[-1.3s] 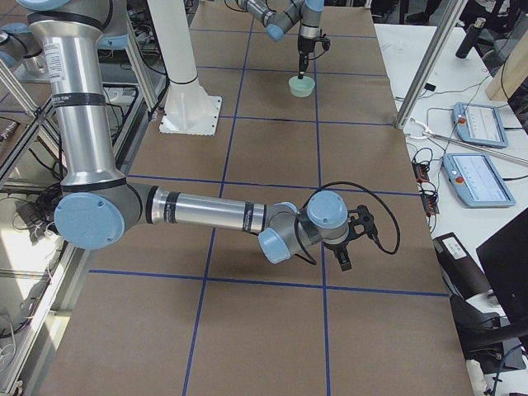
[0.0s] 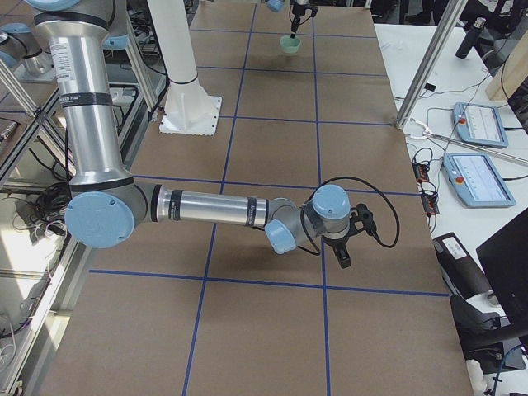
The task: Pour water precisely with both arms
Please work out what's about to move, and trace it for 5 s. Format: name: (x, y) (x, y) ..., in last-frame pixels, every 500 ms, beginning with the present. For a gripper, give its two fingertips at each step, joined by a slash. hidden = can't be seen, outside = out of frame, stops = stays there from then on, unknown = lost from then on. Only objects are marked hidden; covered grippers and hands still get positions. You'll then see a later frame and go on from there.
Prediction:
robot's left gripper: (293, 39)/(293, 39) (290, 39)/(290, 39) (294, 34)/(291, 38) (306, 12)/(304, 18) (305, 0)/(304, 7) outside/(304, 1) stops
robot's right gripper: (332, 236)/(343, 262) (333, 236)/(343, 262) (333, 235)/(343, 260) (331, 226)/(341, 252) (318, 224)/(327, 250) (309, 224)/(317, 250) (305, 231)/(312, 257) (302, 233)/(309, 259) stops

